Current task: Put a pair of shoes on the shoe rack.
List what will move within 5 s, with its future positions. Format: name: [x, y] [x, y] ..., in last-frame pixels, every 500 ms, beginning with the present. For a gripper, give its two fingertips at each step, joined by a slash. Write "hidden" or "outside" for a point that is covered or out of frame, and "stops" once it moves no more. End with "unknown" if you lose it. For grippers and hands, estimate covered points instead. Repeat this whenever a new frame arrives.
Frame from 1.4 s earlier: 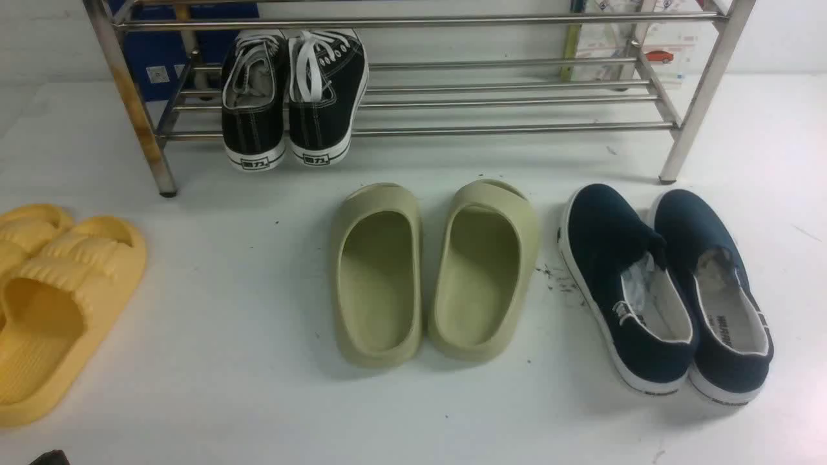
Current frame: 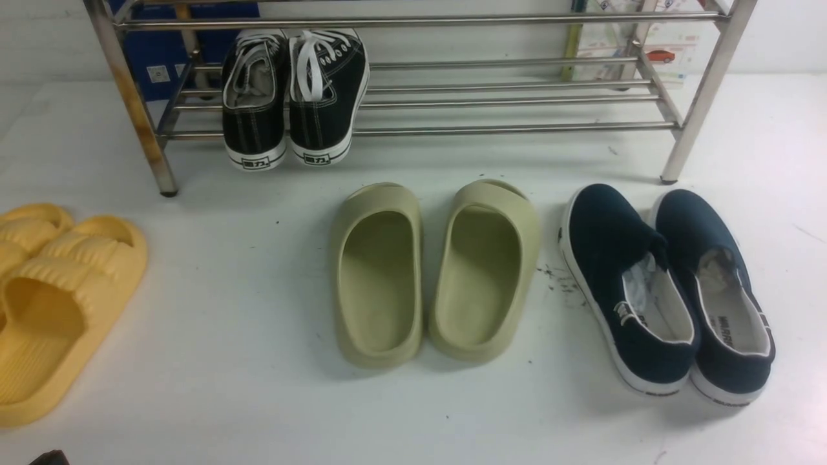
navy slip-on shoe: [628, 289] [628, 289] [628, 289] [628, 289] [627, 272] [623, 187] [594, 124] [584, 119] [569, 111] [550, 83] [548, 88]
robot's right gripper: outside outside [785, 271]/[785, 271] [640, 309]/[679, 291] [598, 351]/[627, 337] [620, 272]/[625, 270] [585, 154]/[590, 152] [575, 153]/[580, 151] [559, 145]/[563, 144] [538, 116]/[543, 114] [541, 115]/[548, 112]

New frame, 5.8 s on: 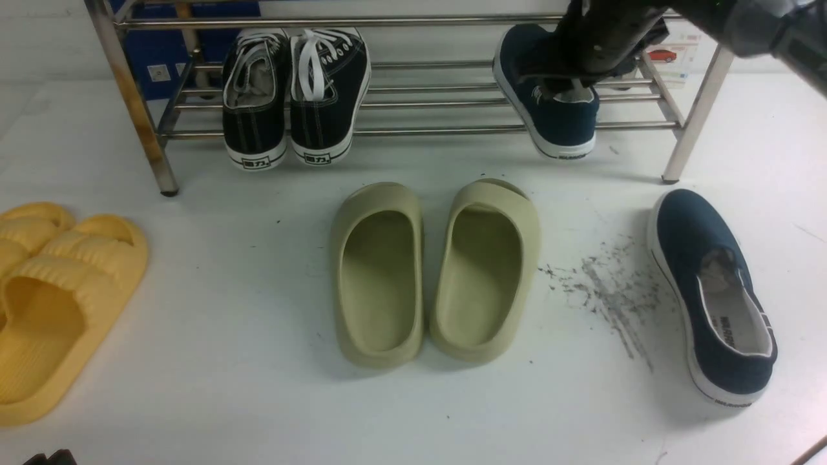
navy slip-on shoe: [712, 296] [712, 296] [712, 296] [712, 296] [712, 296] [712, 296] [712, 296] [712, 296] [712, 264] [701, 210] [683, 155]
robot's right gripper: [543, 93]/[578, 83] [593, 123]/[594, 123] [570, 164]/[570, 164] [562, 152]/[562, 152] [564, 101]/[564, 101] [603, 91]/[604, 90] [763, 250]/[766, 249] [679, 324]/[725, 313] [706, 345]/[709, 343] [715, 201]/[719, 200] [666, 186]/[669, 186]

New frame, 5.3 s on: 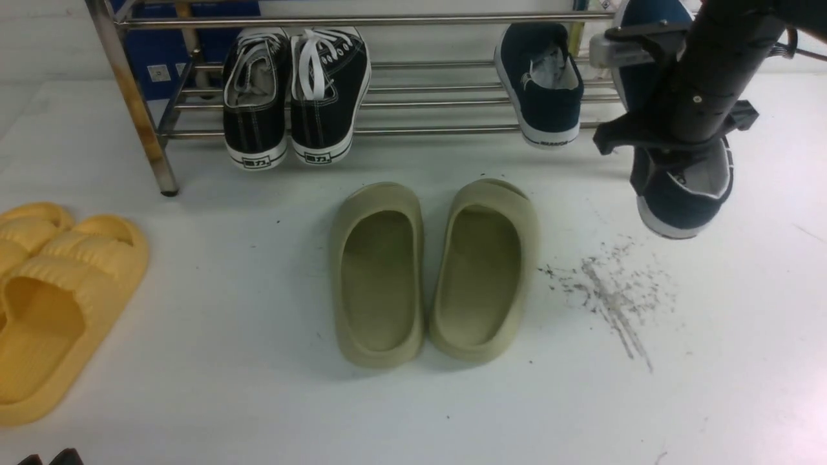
navy slip-on shoe: [672, 121] [675, 106] [668, 137] [682, 133] [657, 112] [632, 91] [612, 90] [607, 93] [610, 91] stops
robot's right gripper: [640, 187]/[643, 186] [657, 156]/[660, 155] [658, 192]/[662, 191] [664, 179]/[668, 178] [620, 143]/[624, 143] [602, 128]/[606, 127] [594, 94]/[620, 93] [615, 93]/[652, 88] [618, 180]/[618, 180] [644, 153]/[644, 153] [635, 147]/[636, 147]

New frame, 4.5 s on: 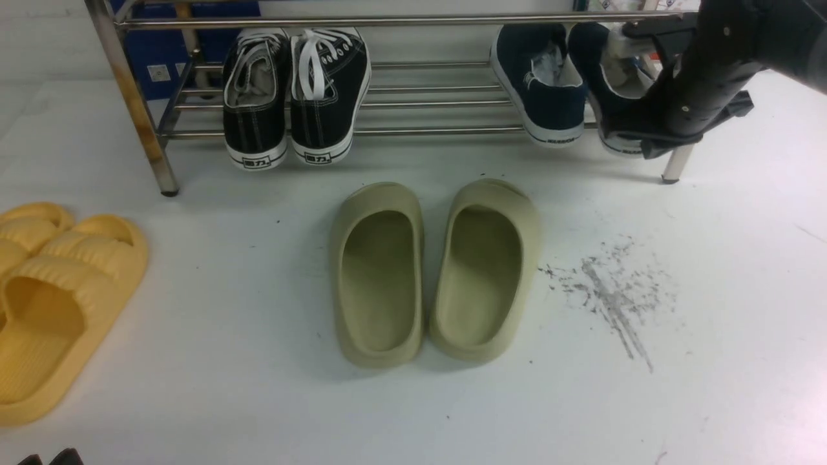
robot's right gripper: [644, 153]/[644, 153] [635, 147]/[636, 147] [639, 98]/[655, 97] [653, 89]/[686, 85] outside outside outside outside outside outside outside

